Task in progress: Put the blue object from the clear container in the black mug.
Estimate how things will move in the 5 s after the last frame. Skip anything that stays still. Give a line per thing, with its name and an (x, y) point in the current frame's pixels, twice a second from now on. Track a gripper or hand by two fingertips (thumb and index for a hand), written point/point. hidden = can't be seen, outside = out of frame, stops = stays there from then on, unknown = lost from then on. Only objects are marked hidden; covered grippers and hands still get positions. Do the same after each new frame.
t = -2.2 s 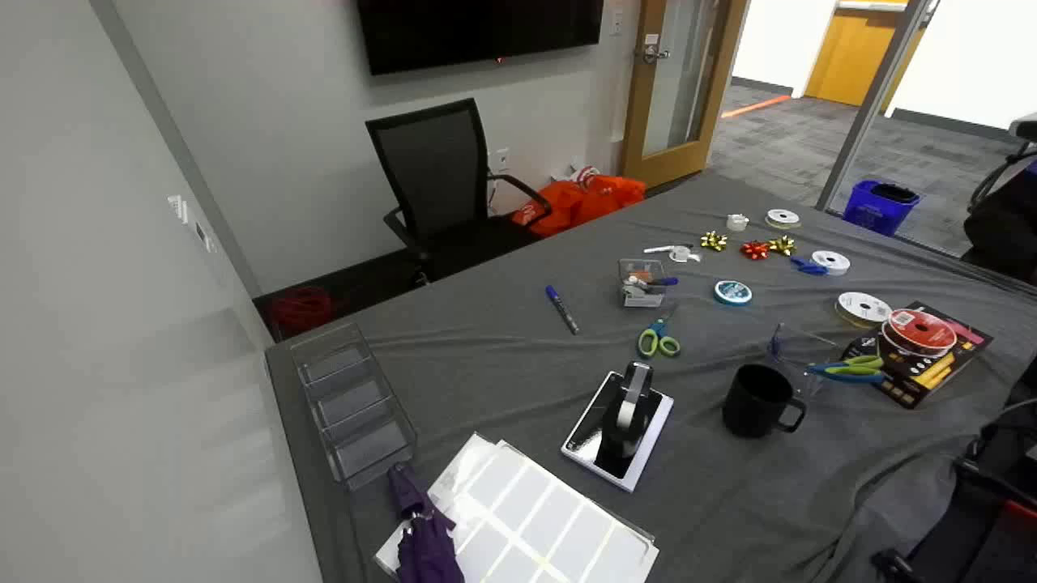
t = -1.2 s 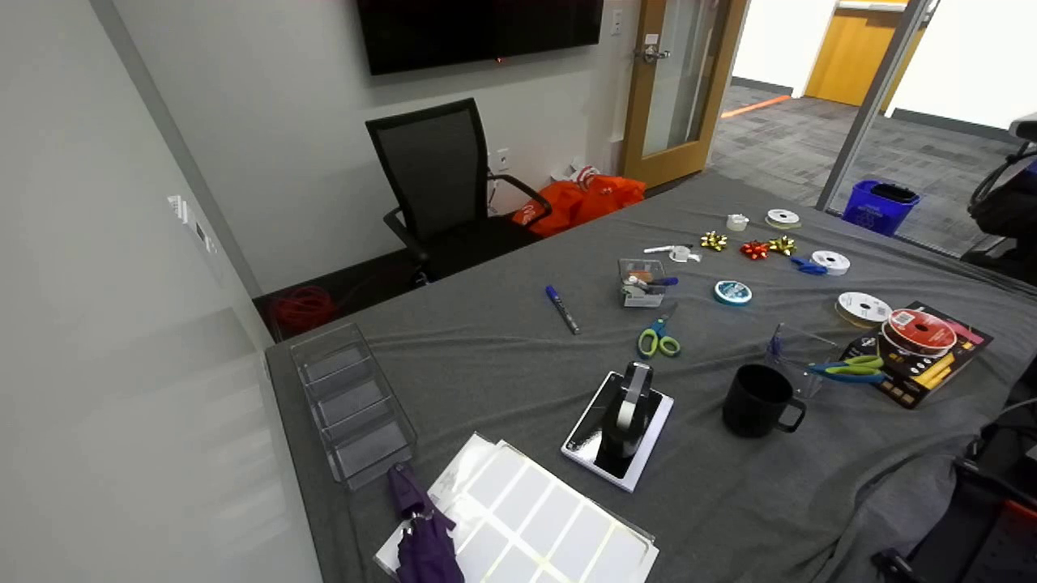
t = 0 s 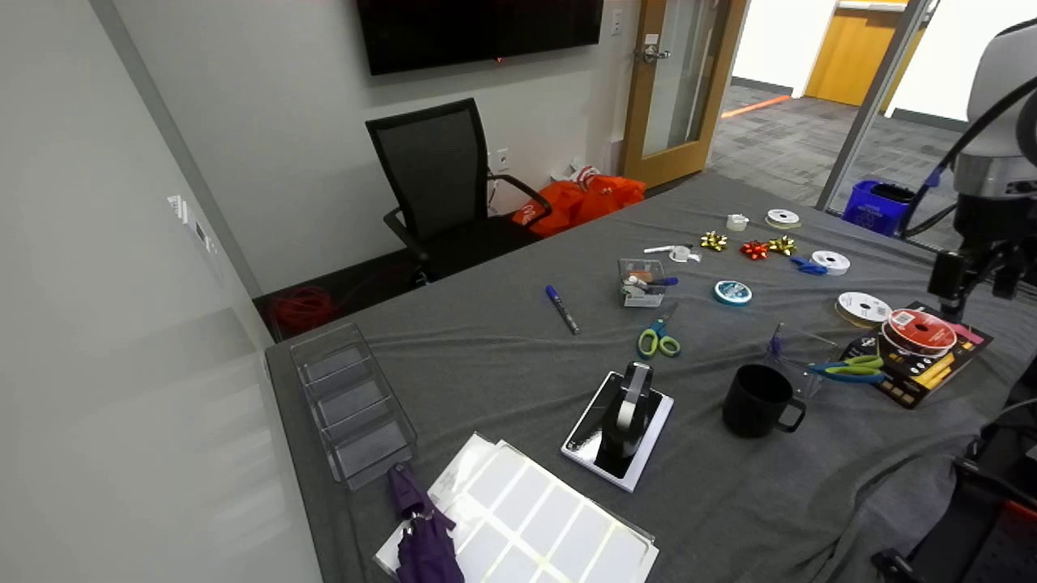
human hand: outside (990, 232)/(993, 249) (979, 241)/(986, 253) (987, 222)/(996, 232) (1003, 190)/(1014, 202) (1012, 185)/(1024, 197) (1019, 184)/(1032, 197) (1018, 192)/(1032, 205) (1020, 189)/(1034, 202) (1022, 177)/(1035, 189) (1021, 174)/(1035, 186)
gripper: (997, 294)/(951, 316) (909, 295)/(853, 294) (832, 292)/(776, 279) (797, 311)/(744, 298) (797, 313)/(744, 303) (798, 312)/(745, 302) (808, 327)/(754, 318) (808, 348)/(756, 340) (791, 357)/(767, 352) (783, 356)/(771, 354) (786, 348)/(768, 345)

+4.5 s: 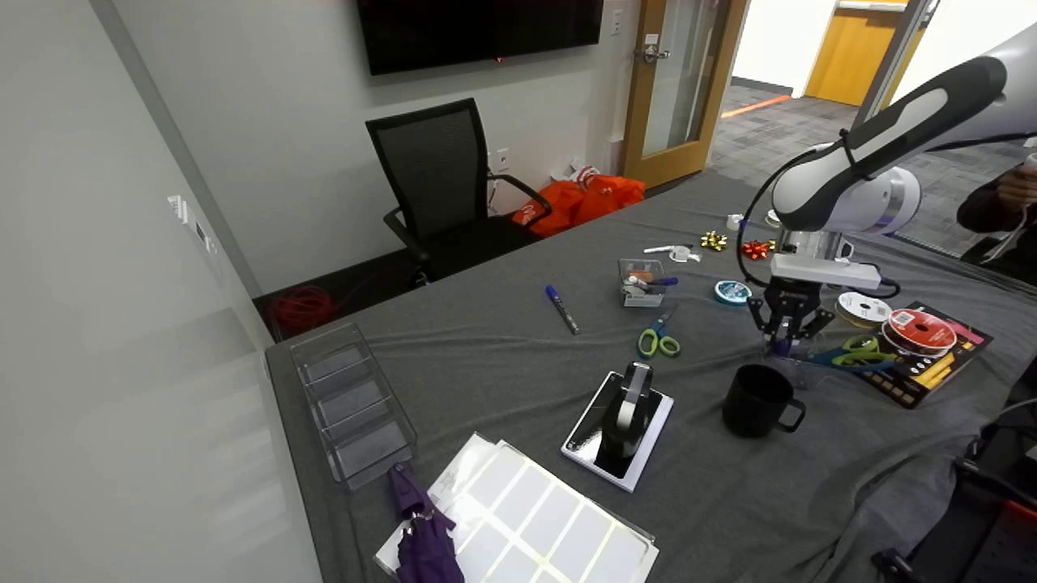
blue plastic tool: (779, 347) (776, 345) (775, 344) (775, 346) (777, 347) (783, 345) (790, 342) (786, 345) (777, 349) (769, 353) (760, 382)
human hand: (1022, 177)/(1035, 188) (1021, 174)/(1035, 185) (1021, 173)/(1035, 185) (1023, 172)/(1035, 183) (1024, 175)/(1035, 185) (1027, 162)/(1035, 174) (1031, 143)/(1035, 157) (1026, 143)/(1033, 158) (1017, 151)/(1029, 165) (1008, 158)/(1026, 173) (1006, 168)/(1026, 183)
gripper: (783, 356)/(771, 354) (786, 347)/(768, 344) (776, 339)/(775, 339) (783, 341)/(772, 339) (799, 350)/(772, 346) (791, 352)/(781, 350) (803, 346)/(792, 344) (824, 324)/(812, 322) (816, 322)/(803, 319) (790, 339)/(778, 335) (779, 361)/(767, 357)

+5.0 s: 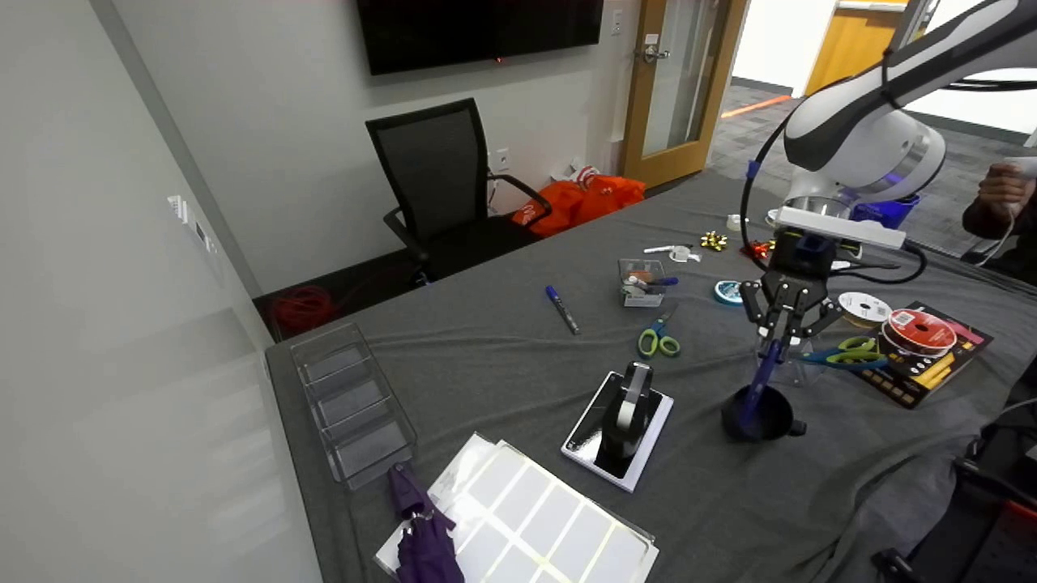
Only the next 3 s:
blue plastic tool: (760, 382) (763, 389) (802, 379) (824, 379) (810, 409) (798, 418) (799, 418)
black mug: (758, 415) (761, 427) (775, 428) (791, 439) stops
human hand: (1006, 168)/(1026, 183) (1027, 155)/(1034, 167) outside outside outside outside outside
gripper: (779, 361)/(767, 357) (778, 369)/(766, 365) (821, 357)/(808, 354) (845, 350)/(832, 347) (841, 365)/(827, 362) (848, 373)/(802, 361) (862, 341)/(804, 333)

